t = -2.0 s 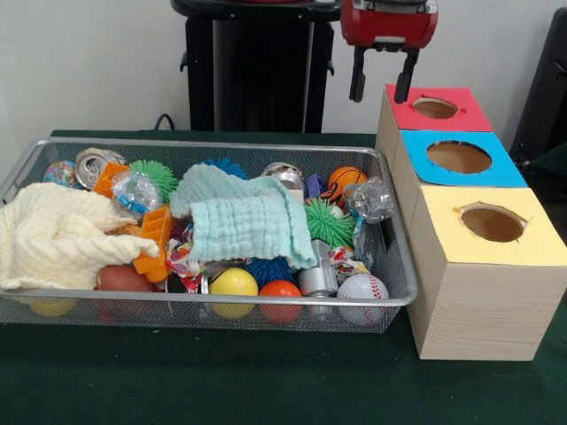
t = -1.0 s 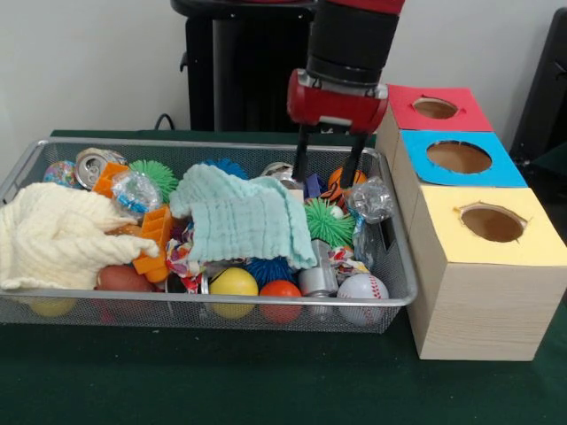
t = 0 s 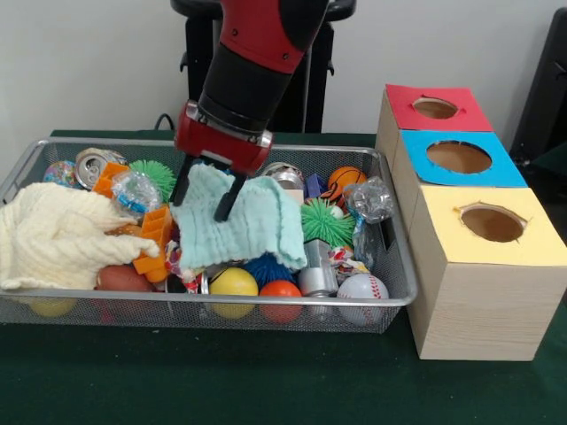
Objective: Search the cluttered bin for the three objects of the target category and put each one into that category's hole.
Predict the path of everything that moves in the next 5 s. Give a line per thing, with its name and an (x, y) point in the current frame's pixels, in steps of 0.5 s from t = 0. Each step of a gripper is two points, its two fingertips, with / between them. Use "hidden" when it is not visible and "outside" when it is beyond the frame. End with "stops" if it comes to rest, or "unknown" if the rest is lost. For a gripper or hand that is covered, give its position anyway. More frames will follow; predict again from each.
mint green cloth: (237, 219) (227, 221) (223, 225) (230, 223) (244, 202) (276, 156) (285, 135) (292, 133) (297, 140) (300, 148) (302, 157)
gripper: (207, 216)/(174, 205) (193, 235)/(162, 225) (182, 242)/(182, 242) (199, 229)/(199, 229) (226, 171)/(226, 171) (276, 115)/(276, 115) (299, 89)/(299, 89) (308, 83)/(308, 83) (321, 99)/(321, 99) (336, 106)/(336, 106) (338, 127)/(338, 127)

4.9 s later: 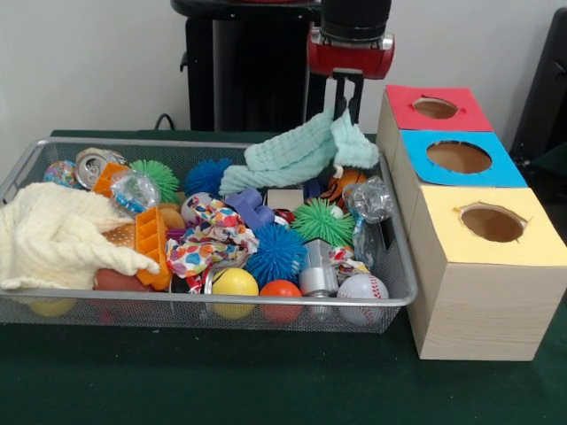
mint green cloth: (301, 155) (305, 167) (293, 178) (256, 192) (190, 217) (149, 233) stops
gripper: (340, 121)/(340, 121) (315, 158)/(315, 158) (265, 179)/(265, 179) (204, 180)/(204, 180) (111, 189)/(111, 189) (87, 184)/(52, 170) (111, 169)/(74, 155) (213, 159)/(179, 150) (286, 199)/(253, 195) (322, 206)/(291, 206) (337, 143)/(309, 145)

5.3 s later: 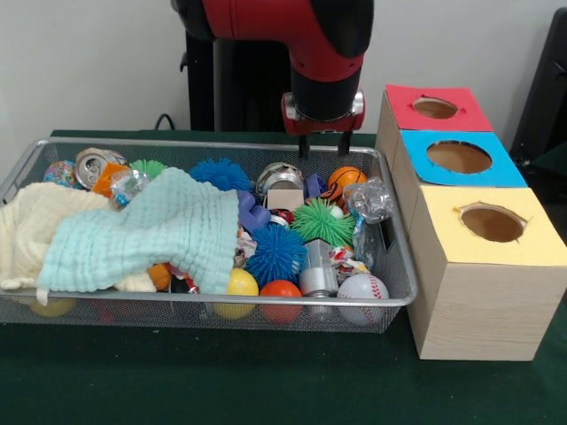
small plush tiger: (333, 197) (332, 202) (334, 203) (335, 201) (336, 198) hidden hidden (344, 176) (348, 139) (341, 101) (345, 91)
green spiky ball with eyes: (323, 224) (324, 228) (325, 228) (325, 228) (324, 230) (321, 233) (321, 231) (323, 223) (323, 213) (322, 200) (322, 188)
crushed clear plastic bottle: (369, 202) (372, 205) (373, 207) (374, 208) (368, 213) (359, 221) (361, 220) (369, 218) (370, 221) (356, 221) (346, 222)
gripper: (333, 153)/(305, 156) (335, 200)/(307, 206) (338, 201)/(310, 208) (340, 202)/(312, 210) (344, 207)/(316, 216) (342, 228)/(335, 231) (342, 226)/(335, 229) (346, 181)/(343, 182) (362, 134)/(362, 134) (343, 101)/(343, 101) (344, 92)/(344, 92)

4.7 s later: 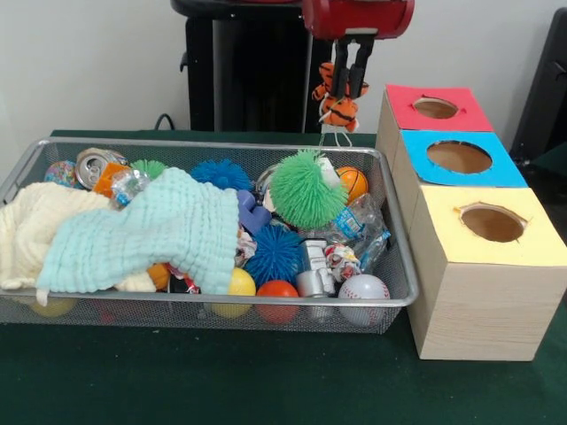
small plush tiger: (339, 96) (349, 89) (364, 90) (378, 104) (386, 94) (397, 79) (417, 72) (434, 85) (439, 106) (441, 104) (441, 101)
green spiky ball with eyes: (308, 189) (331, 188) (350, 180) (353, 177) (360, 166) (362, 157) (363, 153) (363, 154) (361, 168) (356, 183) (354, 184)
gripper: (341, 97)/(341, 97) (350, 88)/(350, 88) (365, 91)/(365, 91) (377, 102)/(377, 102) (386, 90)/(386, 90) (392, 76)/(392, 76) (416, 61)/(416, 61) (433, 77)/(433, 77) (441, 127)/(434, 127) (455, 130)/(424, 128) (454, 121)/(425, 119)

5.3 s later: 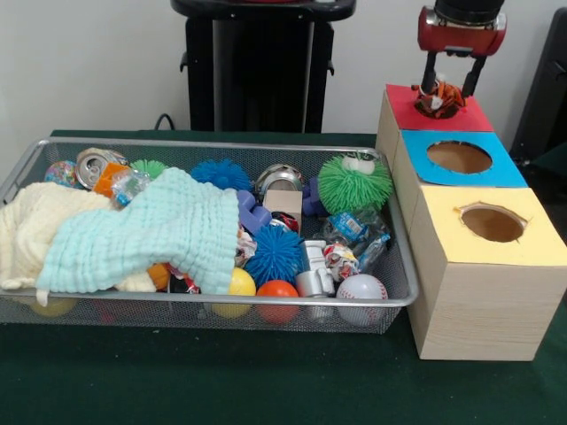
gripper: (455, 94)/(426, 92) (451, 79)/(434, 78) (454, 96)/(425, 93) (449, 97)/(418, 94) (424, 91)/(424, 91) (420, 75)/(420, 75) (410, 75)/(410, 75) (407, 99)/(407, 99) (412, 109)/(412, 109) (411, 104)/(411, 104) (412, 93)/(412, 93)

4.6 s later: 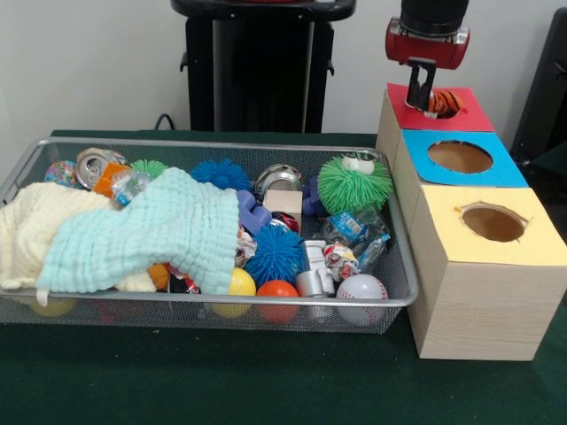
small plush tiger: (439, 103) (440, 103) (443, 104) (451, 105) (454, 104) (452, 100) (449, 96) (448, 94) (448, 94) (448, 95) (442, 102)
gripper: (410, 102)/(410, 102) (412, 92)/(412, 92) (423, 115)/(423, 115) (430, 117)/(430, 117) (435, 112)/(435, 112) (438, 90)/(438, 90) (453, 81)/(445, 80) (465, 81)/(436, 77) (465, 82)/(435, 78) (465, 83)/(435, 79) (472, 83)/(441, 80)

